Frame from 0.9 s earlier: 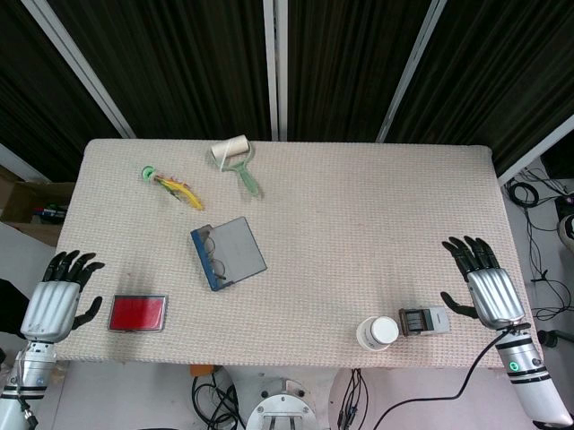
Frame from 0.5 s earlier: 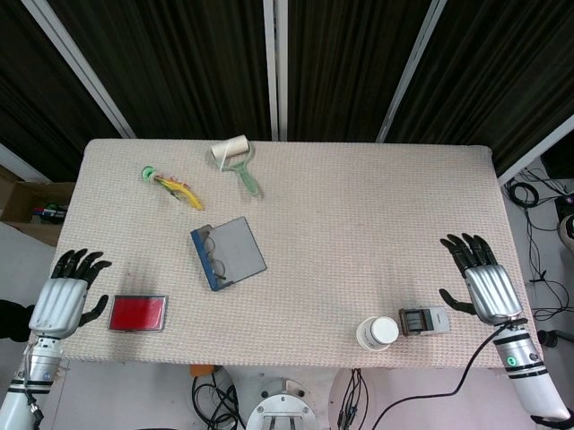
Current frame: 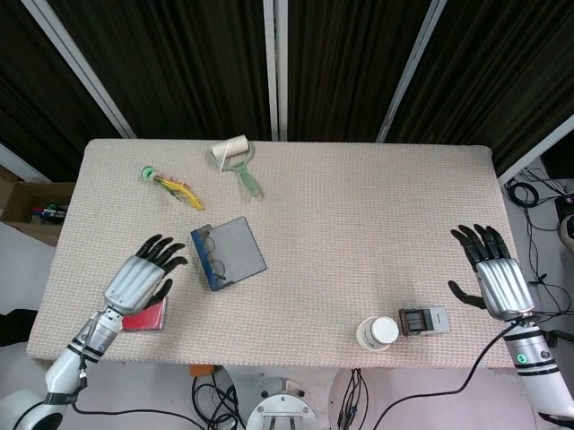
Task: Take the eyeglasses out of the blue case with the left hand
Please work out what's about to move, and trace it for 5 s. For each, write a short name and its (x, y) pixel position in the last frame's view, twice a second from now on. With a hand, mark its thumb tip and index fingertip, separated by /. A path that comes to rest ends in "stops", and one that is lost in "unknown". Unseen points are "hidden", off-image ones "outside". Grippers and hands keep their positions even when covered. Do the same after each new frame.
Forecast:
blue glasses case with grey lining: (228, 254) (228, 254) (228, 254) (222, 256) (201, 255) (201, 255) (201, 256) (205, 270) (204, 270) (203, 268) (203, 261)
thin-framed eyeglasses: (213, 256) (213, 256) (213, 256) (207, 254) (195, 241) (195, 241) (196, 242) (209, 254) (209, 254) (208, 252) (207, 245)
left robot hand: (170, 280)/(187, 262) (216, 282)/(229, 272) (219, 283)/(231, 274) (200, 280)/(208, 276) (166, 256)/(173, 247) (175, 220)/(180, 211) (198, 230)/(200, 221) (217, 248)/(221, 236) (209, 250)/(215, 235) (208, 246)/(213, 236) (207, 239)/(211, 230)
right robot hand: (449, 281)/(451, 230) (451, 280)/(454, 228) (452, 283)/(455, 232) (452, 285)/(455, 234) (457, 288)/(461, 237) (460, 289)/(466, 239) (461, 289)/(466, 239) stops

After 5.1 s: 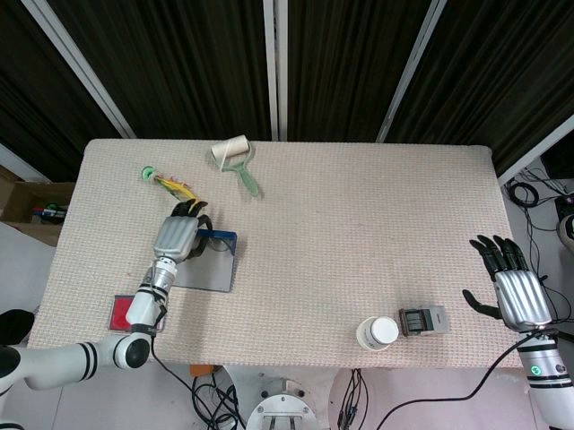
blue glasses case with grey lining: (203, 259) (204, 248) stops
thin-framed eyeglasses: (207, 243) (205, 241) (204, 257) (203, 257) (203, 257) (203, 259) (201, 261) (226, 282) (261, 304) (276, 305) (276, 305)
left robot hand: (206, 237)/(211, 228) (205, 229)/(210, 220) (210, 228)/(214, 219) (206, 236)/(212, 215) (205, 253)/(210, 242) (204, 257)/(206, 249) (201, 259)/(203, 251) (226, 279)/(228, 273) (253, 295)/(258, 284) (205, 271)/(213, 238) (108, 263)/(106, 232)

